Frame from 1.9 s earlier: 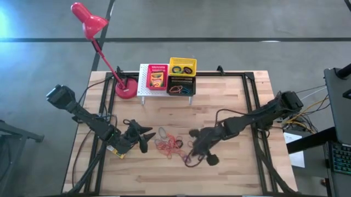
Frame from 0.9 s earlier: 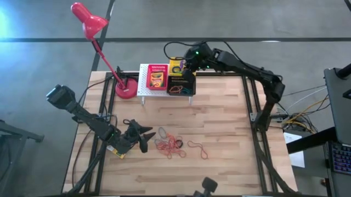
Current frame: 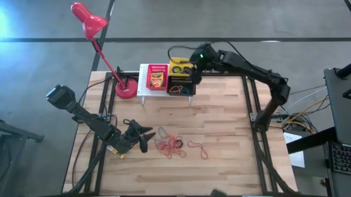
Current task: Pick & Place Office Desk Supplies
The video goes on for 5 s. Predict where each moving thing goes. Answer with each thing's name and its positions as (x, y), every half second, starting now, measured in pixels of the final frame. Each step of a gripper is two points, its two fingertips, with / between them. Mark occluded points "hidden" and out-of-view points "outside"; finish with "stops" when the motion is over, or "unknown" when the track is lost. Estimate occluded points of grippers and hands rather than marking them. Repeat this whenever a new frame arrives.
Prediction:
long red rubber band: (199, 149) (199, 149) (199, 149) (199, 149) (196, 143) (186, 118) (180, 97) (178, 88) stops
robot's right gripper: (191, 70)/(194, 65) (196, 123)/(196, 119) (200, 146)/(200, 140) (199, 147)/(199, 143) (196, 142)/(196, 142) (182, 113)/(182, 113) (180, 81)/(180, 81) (184, 85)/(184, 83) (182, 95)/(183, 89) (185, 137)/(185, 132) (180, 144)/(180, 140)

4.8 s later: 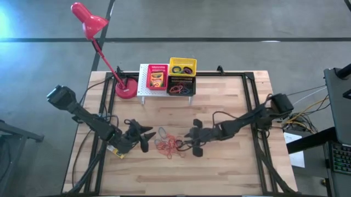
blue rubber band: (162, 133) (162, 133) (162, 133) (162, 135) (161, 136) (165, 137) (168, 138) (169, 138) (169, 138) (166, 140) (169, 139)
robot's left gripper: (153, 128)/(156, 133) (161, 137)/(164, 141) (161, 134)/(163, 137) (160, 135)/(161, 139) (161, 136)/(161, 136) (165, 137)/(165, 137) (168, 140)/(168, 140) (168, 140)/(168, 140) (168, 140)/(168, 140) (167, 139)/(168, 141) (159, 135)/(162, 142)
robot's right gripper: (184, 142)/(184, 138) (177, 146)/(177, 142) (178, 146)/(178, 142) (178, 146)/(178, 142) (178, 146)/(178, 142) (179, 139)/(180, 136) (176, 141)/(176, 136) (172, 143)/(171, 138) (170, 141)/(170, 139) (172, 139)/(172, 139) (181, 136)/(181, 136)

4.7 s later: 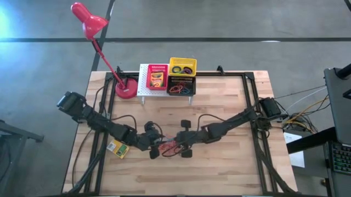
blue rubber band: (164, 141) (172, 138) (181, 135) (189, 132) (191, 131) (190, 131) (183, 129) (174, 106) (181, 87) (186, 87) (187, 88)
long red rubber band: (168, 143) (173, 141) (177, 138) (182, 136) (183, 136) (183, 136) (182, 134) (184, 133) stops
robot's right gripper: (174, 139)/(174, 139) (188, 132)/(188, 132) (199, 128)/(200, 125) (192, 133)/(194, 128) (194, 136)/(194, 132) (193, 135)/(193, 134) (184, 130)/(184, 130) (173, 107)/(173, 107) (183, 86)/(183, 86) (184, 89)/(186, 85) (182, 113)/(183, 106)

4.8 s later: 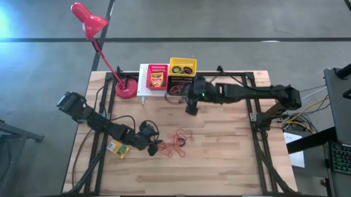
long red rubber band: (185, 135) (185, 135) (185, 135) (185, 135) (186, 135) (188, 135) (186, 97) (180, 75) (179, 84) (179, 87) (179, 87)
robot's right gripper: (182, 97)/(184, 91) (190, 138)/(189, 133) (193, 143)/(194, 137) (190, 139)/(191, 135) (191, 137)/(191, 137) (190, 131)/(190, 131) (187, 91)/(187, 91) (185, 66)/(185, 66) (186, 75)/(186, 75) (185, 83)/(187, 79) (191, 118)/(191, 114)

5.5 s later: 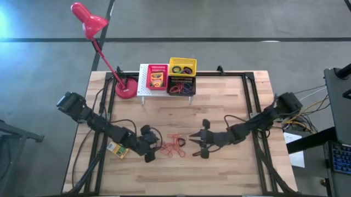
blue rubber band: (160, 143) (160, 143) (157, 143) (162, 140) (167, 136) (171, 133) (173, 137) (175, 137) (180, 129) (177, 95) (178, 86)
small orange rubber band: (161, 146) (161, 146) (160, 144) (160, 137) (161, 130) (161, 123) stops
robot's left gripper: (159, 140)/(161, 148) (155, 138)/(156, 142) (155, 138)/(156, 142) (158, 141)/(158, 141) (162, 129)/(162, 129) (168, 134)/(168, 134) (169, 137)/(169, 137) (169, 138)/(169, 138) (163, 133)/(166, 139) stops
robot's right gripper: (189, 139)/(189, 137) (182, 139)/(182, 136) (180, 139)/(181, 137) (180, 139)/(181, 137) (181, 137)/(182, 135) (180, 137)/(181, 131) (175, 139)/(176, 133) (176, 136)/(176, 136) (183, 129)/(183, 129) (178, 87)/(178, 87) (183, 84)/(185, 81)

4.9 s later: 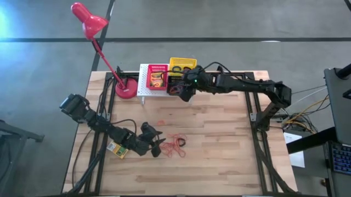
blue rubber band: (177, 86) (183, 86) stops
small orange rubber band: (161, 123) (161, 123) (161, 123) (161, 123) (161, 123) (161, 123) (162, 125) (173, 137) (175, 138) stops
robot's left gripper: (163, 133)/(166, 139) (163, 133)/(166, 139) (162, 131)/(166, 136) (157, 124)/(162, 127) (157, 122)/(161, 125) (160, 123)/(161, 124) (162, 125)/(162, 125) (171, 138)/(171, 138) (173, 139)/(173, 139) (173, 139)/(173, 139) (171, 134)/(173, 140)
robot's right gripper: (181, 83)/(182, 81) (185, 91)/(188, 85) (193, 130)/(194, 125) (189, 138)/(190, 133) (184, 136)/(185, 132) (184, 136)/(185, 133) (184, 136)/(185, 133) (184, 143)/(184, 137) (180, 142)/(180, 135) (179, 138)/(179, 135) (195, 142)/(195, 142)

